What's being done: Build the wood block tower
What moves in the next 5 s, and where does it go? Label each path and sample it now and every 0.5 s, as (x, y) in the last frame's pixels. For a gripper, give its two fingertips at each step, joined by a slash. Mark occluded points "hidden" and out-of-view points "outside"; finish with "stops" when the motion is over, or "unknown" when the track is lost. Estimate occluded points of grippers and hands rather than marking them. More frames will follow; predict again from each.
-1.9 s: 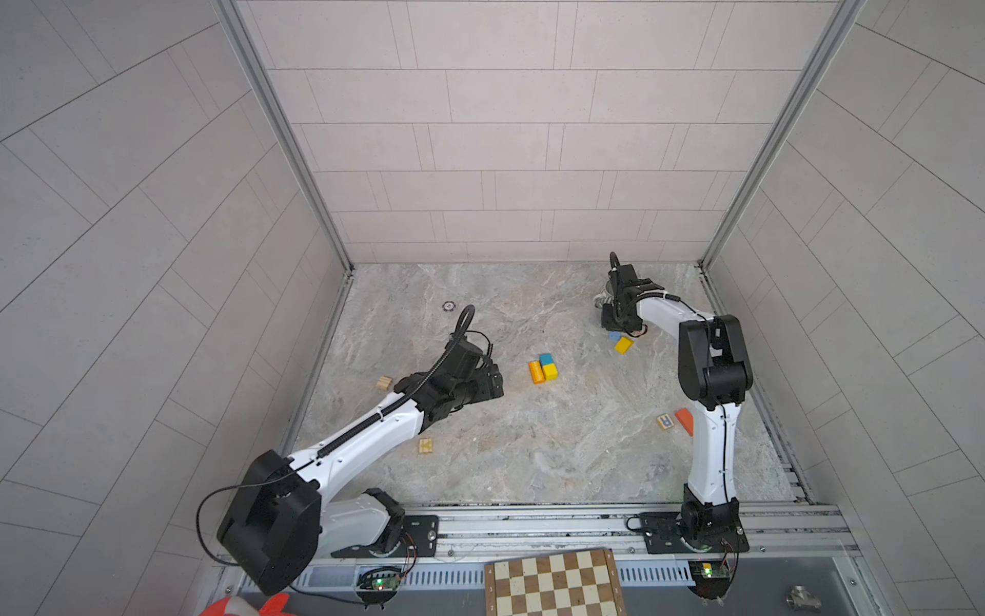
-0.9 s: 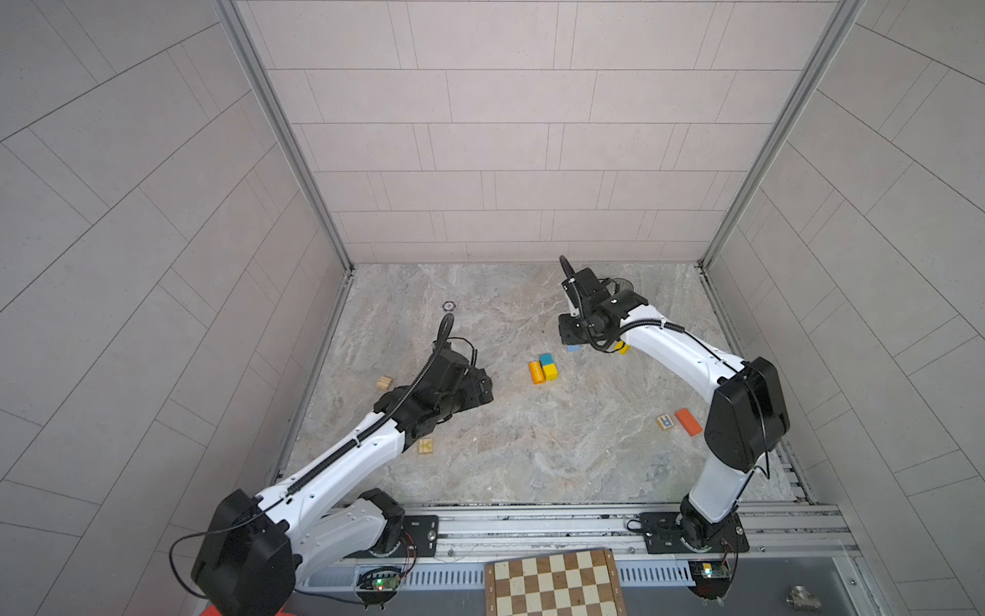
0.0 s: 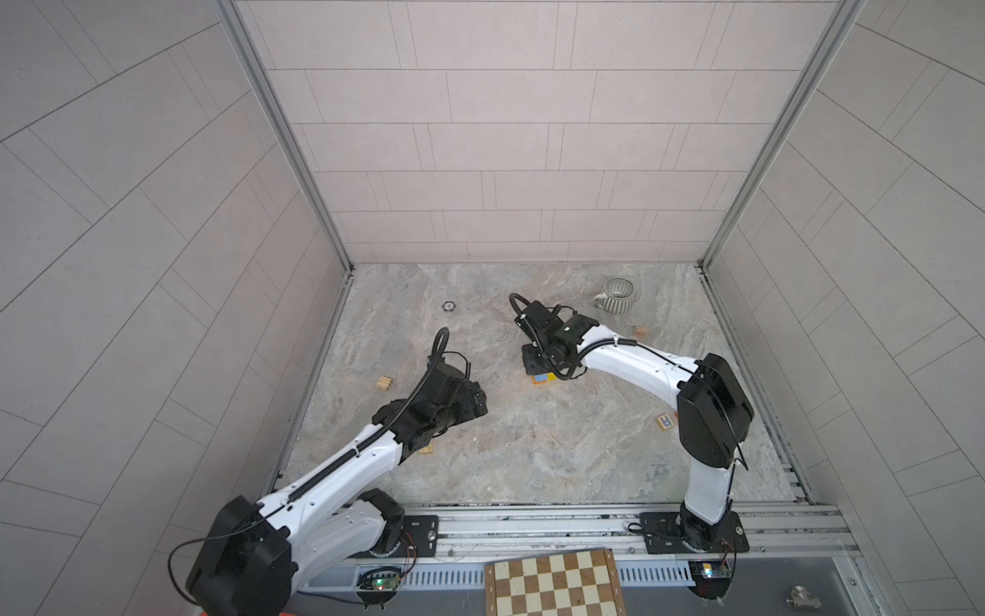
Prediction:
right gripper: (529, 371)/(545, 370) (527, 374)/(542, 372) (523, 376)/(540, 374) (522, 374)/(542, 372) (520, 373)/(543, 370) (520, 371)/(543, 368) (520, 367)/(543, 364) (514, 379)/(536, 375) stops

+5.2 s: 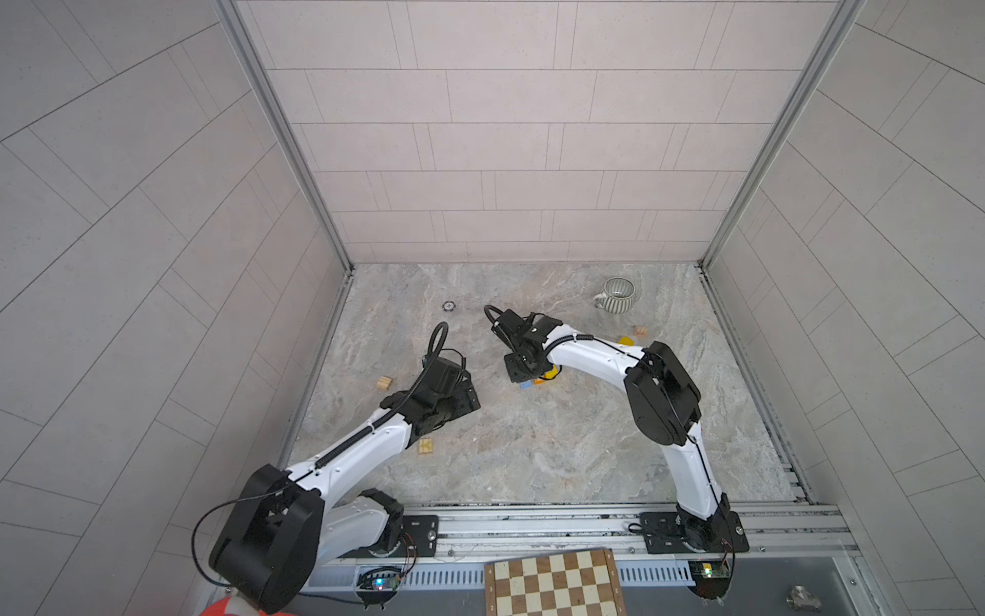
left gripper: (473, 388)/(477, 407) (473, 388)/(478, 407) (473, 388)/(478, 407) (473, 388)/(477, 407) (473, 388)/(477, 407) (474, 387)/(478, 405) (476, 386)/(480, 404) (477, 385)/(482, 403) (477, 385)/(482, 403) (473, 387)/(477, 405) (499, 376)/(501, 391)
right gripper: (512, 379)/(532, 374) (512, 378)/(532, 373) (511, 379)/(532, 374) (512, 381)/(532, 377) (514, 380)/(531, 376) (516, 374)/(531, 370) (521, 371)/(537, 368) (526, 370)/(542, 367) (523, 371)/(545, 367) (531, 363)/(551, 359) (555, 352)/(570, 352)

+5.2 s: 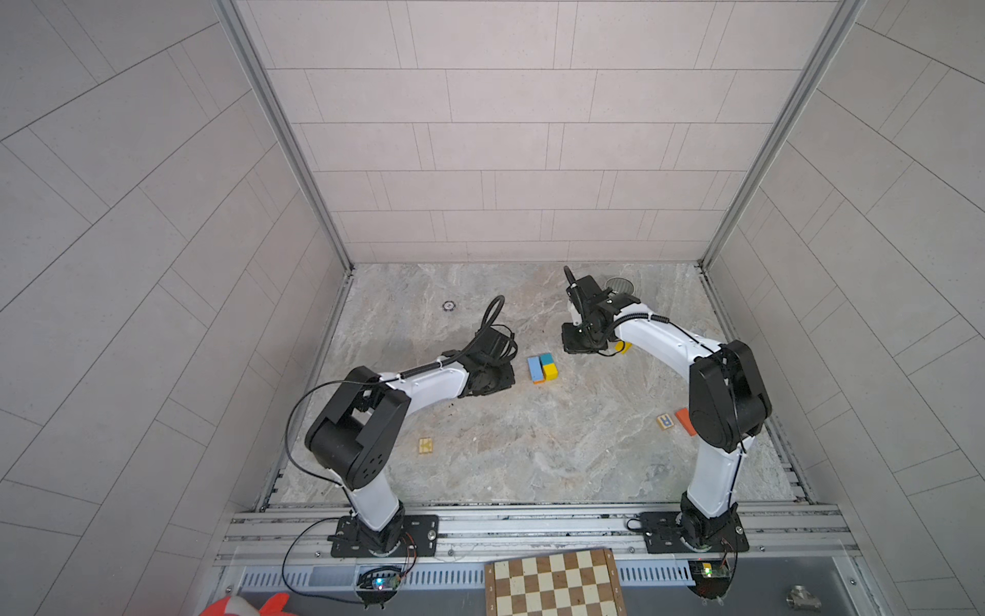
left gripper: (509, 371)/(511, 385) (528, 367)/(530, 379) stops
right gripper: (565, 348)/(577, 350) (554, 356)/(559, 360) (552, 357)/(557, 362) (552, 357)/(557, 362) (552, 357)/(557, 362) (555, 355)/(559, 361) (560, 354)/(564, 360) (552, 359)/(557, 366) (557, 361)/(562, 367) (562, 366)/(567, 372) (557, 374)/(560, 380)

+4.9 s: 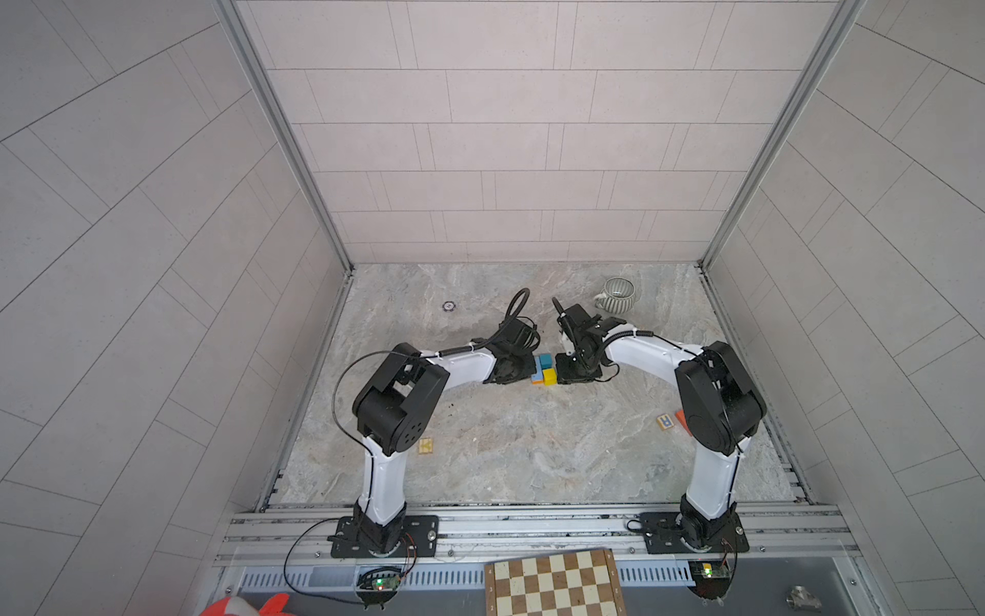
left gripper: (532, 363)/(532, 374) (532, 363)/(532, 374) (531, 361)/(532, 373) (523, 352)/(526, 369) (500, 386)/(503, 403) (497, 396)/(499, 414) stops
right gripper: (557, 374)/(560, 380) (554, 373)/(557, 379) (556, 368)/(559, 375) (590, 365)/(598, 375) (641, 386)/(655, 394) (652, 405)/(673, 420) (647, 409)/(674, 425) (643, 407)/(669, 422) (640, 409)/(665, 419) (639, 414)/(661, 419) (639, 414)/(656, 417)

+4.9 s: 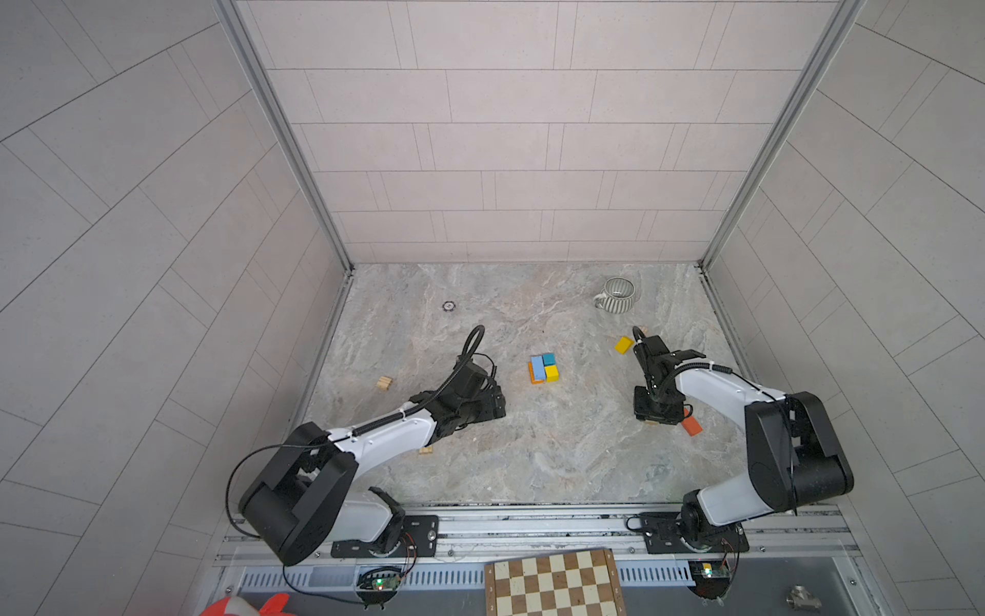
left gripper: (502, 397)/(503, 414) (500, 397)/(502, 416) (491, 393)/(495, 411) (478, 373)/(483, 392) (473, 366)/(478, 384) (473, 370)/(477, 387) (474, 370)/(478, 387) (475, 370)/(479, 387) (475, 372)/(480, 389) (468, 379)/(472, 396) (447, 404)/(457, 415)
right gripper: (639, 414)/(656, 417) (639, 413)/(656, 416) (627, 395)/(644, 398) (582, 368)/(599, 370) (537, 359)/(554, 358) (525, 358)/(542, 356) (526, 361)/(544, 358) (526, 362)/(546, 359) (524, 363)/(548, 360) (528, 362)/(550, 360) (540, 358)/(554, 364)

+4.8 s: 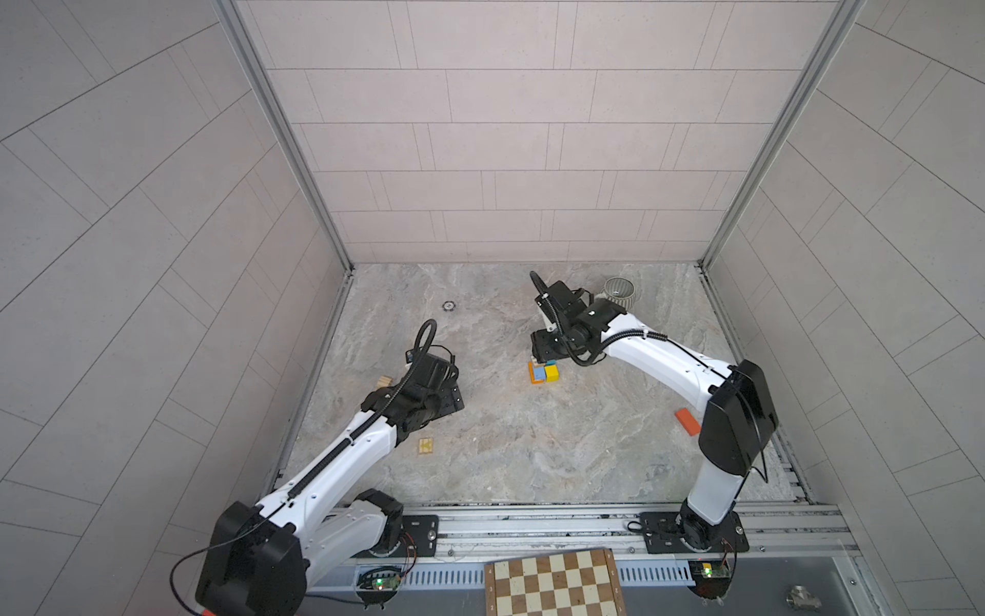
left gripper: (456, 391)/(460, 408) (429, 430)/(449, 428) (417, 448)/(443, 444) (419, 450)/(440, 447) (428, 447)/(443, 444) (476, 417)/(491, 415) (517, 392)/(532, 391) (536, 380)/(551, 379) (542, 375)/(557, 373) stops
right gripper: (536, 356)/(552, 357) (548, 363)/(556, 379) (552, 367)/(565, 383) (552, 367)/(565, 383) (554, 365)/(566, 382) (576, 365)/(588, 380) (594, 365)/(605, 378) (600, 363)/(610, 377) stops

